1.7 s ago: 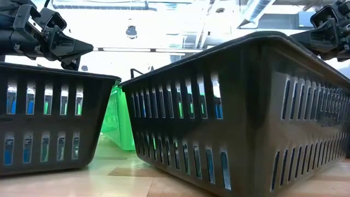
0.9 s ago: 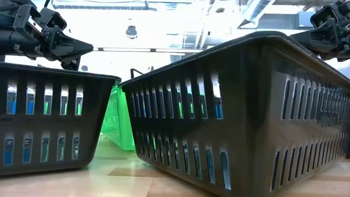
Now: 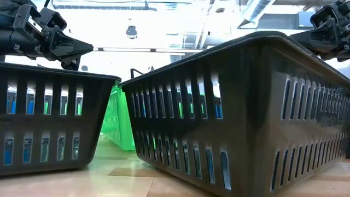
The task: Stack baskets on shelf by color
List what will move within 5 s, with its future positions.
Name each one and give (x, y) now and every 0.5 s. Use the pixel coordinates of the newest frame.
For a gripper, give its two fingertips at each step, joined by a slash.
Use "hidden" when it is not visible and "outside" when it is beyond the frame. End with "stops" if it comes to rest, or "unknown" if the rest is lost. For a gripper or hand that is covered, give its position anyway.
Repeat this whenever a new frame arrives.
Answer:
black slotted basket: (348, 129) (348, 129) (348, 129) (348, 129) (348, 129) (348, 129) (348, 129) (348, 129) (347, 126) (338, 84) (297, 23)
robot's left gripper: (93, 48)/(93, 48) (94, 48)/(94, 48) (93, 31)/(93, 31) (93, 15)/(93, 15) (96, 22)/(96, 22) outside outside outside stops
robot's right gripper: (289, 39)/(285, 42) (289, 39)/(285, 42) (290, 24)/(286, 27) outside outside outside/(271, 0) (328, 82)/(331, 91) (345, 101)/outside outside (344, 88)/(345, 88) (282, 16)/(282, 18)

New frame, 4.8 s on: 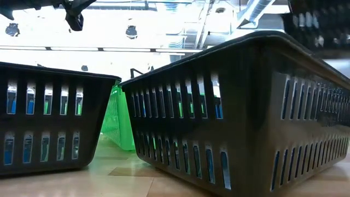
black slotted basket: (324, 26) (256, 17) (239, 26) hidden hidden hidden hidden hidden hidden hidden hidden
robot's left gripper: outside outside outside outside outside outside outside outside outside (100, 2)/outside (100, 8)/outside
robot's right gripper: (325, 40)/(325, 41) (249, 10)/(249, 10) (231, 45)/(231, 46) (239, 85)/(239, 85) (240, 91)/(240, 92) (242, 92)/(242, 93) (242, 92)/(242, 94) (238, 70)/(240, 76) (246, 22)/(243, 35) (280, 50)/(281, 60) (265, 89)/(273, 98)

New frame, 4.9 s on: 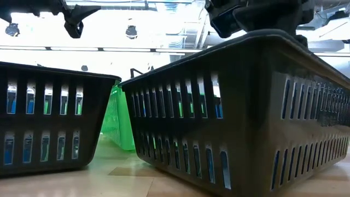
black slotted basket: (238, 112) (245, 112) (249, 106) (248, 80) (248, 53) (252, 74) (250, 79) (251, 86) (250, 95) (250, 101) (250, 101)
black slotted basket: (50, 118) (45, 118) (40, 119) stops
robot's left gripper: (100, 7)/outside (100, 8)/outside (100, 9)/outside (101, 10)/outside (102, 17)/(100, 0) (102, 17)/(100, 0) (102, 19)/(101, 3) (102, 19)/(101, 3) (102, 19)/(101, 3) (102, 18)/(101, 2) (102, 17)/(100, 0)
robot's right gripper: (261, 83)/(270, 93) (288, 124)/(295, 127) (305, 95)/(305, 96) (249, 20)/(249, 21) (245, 51)/(245, 51) (245, 76)/(245, 77) (244, 76)/(243, 77) (247, 83)/(247, 84) (248, 83)/(247, 85) (242, 67)/(243, 70) (230, 19)/(228, 32)

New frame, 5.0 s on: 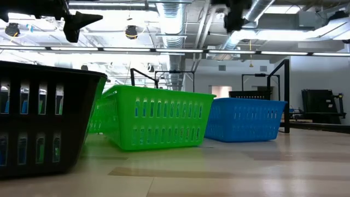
black slotted basket: (40, 119) (40, 119) (40, 119) (40, 119) (40, 119) (40, 119) (40, 119) (57, 113) (101, 77) (151, 32) (198, 11)
green slotted basket: (157, 117) (157, 117) (157, 117) (157, 117) (157, 117) (157, 117) (157, 117) (163, 118) (169, 118) (176, 118) (180, 118)
robot's left gripper: (102, 17)/(100, 0) (102, 18)/(99, 1) (101, 19)/(97, 0) (100, 26)/(97, 8) (99, 30)/(97, 13) stops
robot's right gripper: (230, 19)/(228, 32) outside outside outside outside outside/(26, 77) outside/(34, 80) outside/(32, 107) (16, 100)/(20, 101) outside outside

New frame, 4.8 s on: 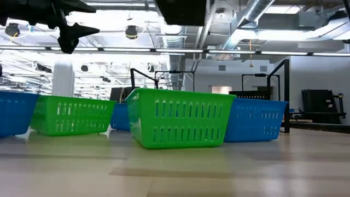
black slotted basket: (182, 5) (223, 20) (247, 42) (244, 58) (244, 66) (246, 73) (248, 78) (249, 81) (250, 84) (252, 86) (252, 89)
robot's right gripper: outside (228, 2)/(228, 2) (240, 39)/(240, 39) (238, 55)/(238, 55) (238, 63)/(238, 63) (240, 64)/(240, 64) (243, 73)/(243, 73) (245, 80)/(245, 80) (245, 80)/(245, 80) (249, 82)/(249, 82) (249, 81)/(249, 82)

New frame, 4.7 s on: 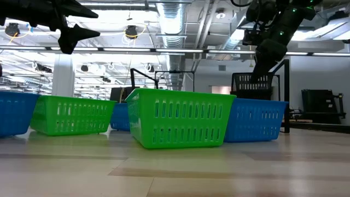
black slotted basket: (252, 86) (252, 91) (252, 95) (252, 99) stops
blue slotted basket: (243, 119) (243, 119) (243, 119) (242, 119) (235, 119) (235, 119) (237, 118) (244, 115) (222, 49) (212, 50) (206, 71)
robot's right gripper: (249, 82)/(249, 82) (243, 70)/(244, 72) (244, 41)/(240, 49) (251, 71)/(240, 78) (262, 123)/(251, 124) (236, 82)/(228, 84) (243, 109)/(232, 107) (248, 127)/(248, 126) (229, 49)/(229, 49) (192, 50)/(192, 50) (195, 78)/(195, 78)

